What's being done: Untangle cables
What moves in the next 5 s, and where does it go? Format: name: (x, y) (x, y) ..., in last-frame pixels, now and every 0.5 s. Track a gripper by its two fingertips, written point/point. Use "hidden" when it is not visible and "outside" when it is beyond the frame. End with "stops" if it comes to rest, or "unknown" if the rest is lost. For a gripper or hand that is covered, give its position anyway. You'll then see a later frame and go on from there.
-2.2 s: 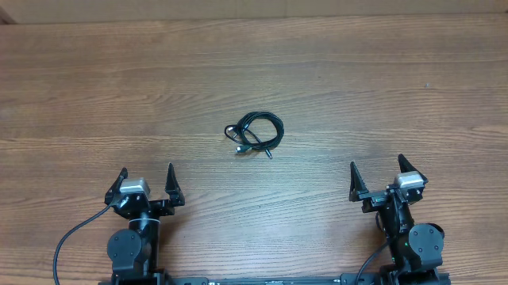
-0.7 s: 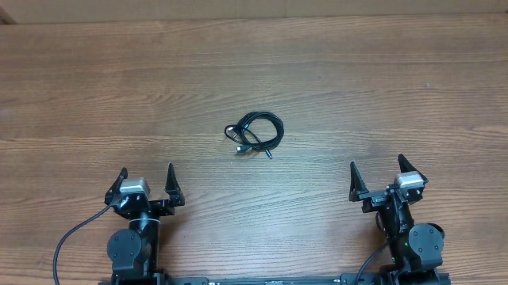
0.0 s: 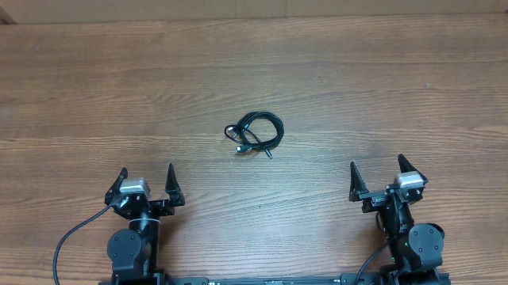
robot's left gripper: (127, 170)/(169, 165) (127, 170)/(169, 165) (127, 170)/(169, 165) (127, 170)/(169, 165) (127, 170)/(169, 165) (127, 170)/(169, 165) (127, 170)/(169, 165) (127, 170)/(169, 165) (127, 170)/(169, 165) (130, 169)/(172, 166) (136, 166)/(179, 169)

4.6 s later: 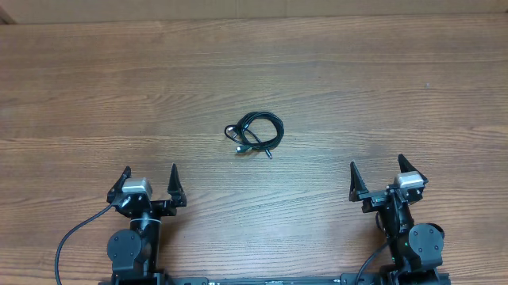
robot's left gripper: (131, 169)/(173, 166) (133, 167)/(178, 171) (105, 193)/(162, 201) (131, 167)/(182, 180) (157, 154)/(196, 147) (185, 148)/(188, 147) (203, 161)/(203, 160) (219, 163)/(220, 163) (240, 162)/(240, 162) (240, 162)/(247, 162) (239, 161)/(247, 160)

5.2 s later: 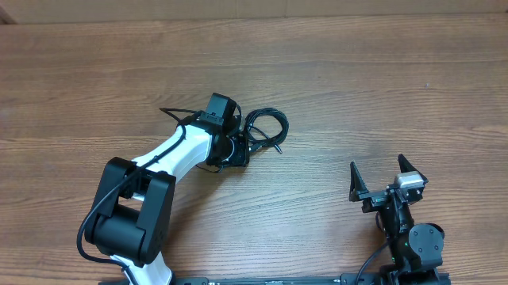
robot's left gripper: (238, 161)/(248, 160) (238, 161)/(248, 160) (237, 160)/(250, 159) (229, 157)/(261, 155) (235, 156)/(252, 155) (238, 156)/(241, 156) (236, 156)/(245, 155) (231, 154)/(253, 152) (226, 152)/(258, 150) (226, 152)/(258, 150) (229, 153)/(251, 151)

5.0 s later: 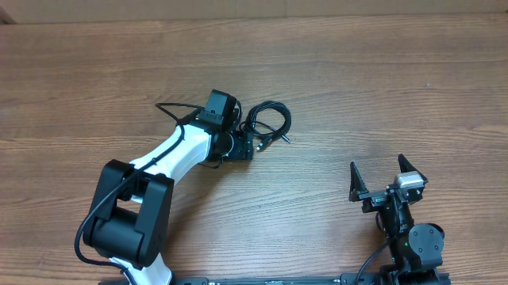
robot's left gripper: (229, 153)/(251, 151) (239, 156)/(239, 156) (227, 153)/(255, 151) (225, 152)/(258, 150) (225, 152)/(258, 150) (225, 152)/(258, 150) (225, 152)/(258, 150) (225, 152)/(258, 150) (225, 152)/(258, 150) (225, 152)/(258, 150) (233, 145)/(245, 145)

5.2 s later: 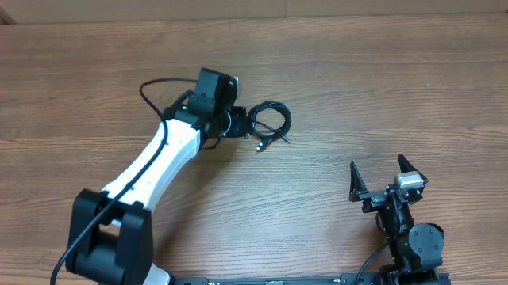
coiled black cable bundle: (267, 123) (267, 123) (267, 123) (267, 123) (267, 123) (267, 123) (267, 123) (267, 123) (267, 123) (255, 135) (233, 157)
robot's left gripper: (239, 121)/(242, 121) (228, 115)/(233, 115) (219, 115)/(228, 115) (228, 114)/(231, 114) (231, 114)/(233, 114) (230, 114)/(233, 114) (230, 114)/(233, 114) (227, 113)/(227, 113) (223, 113)/(224, 113) (223, 113)/(224, 112) (212, 114)/(216, 114)
robot's right gripper: (354, 165)/(397, 157) (354, 165)/(397, 157) (354, 165)/(397, 157) (348, 168)/(389, 156) (348, 163)/(386, 151) (338, 129)/(375, 126) (313, 120)/(325, 121) (309, 108)/(311, 109) (296, 111)/(306, 117) (278, 136)/(278, 136) (246, 164)/(248, 164)

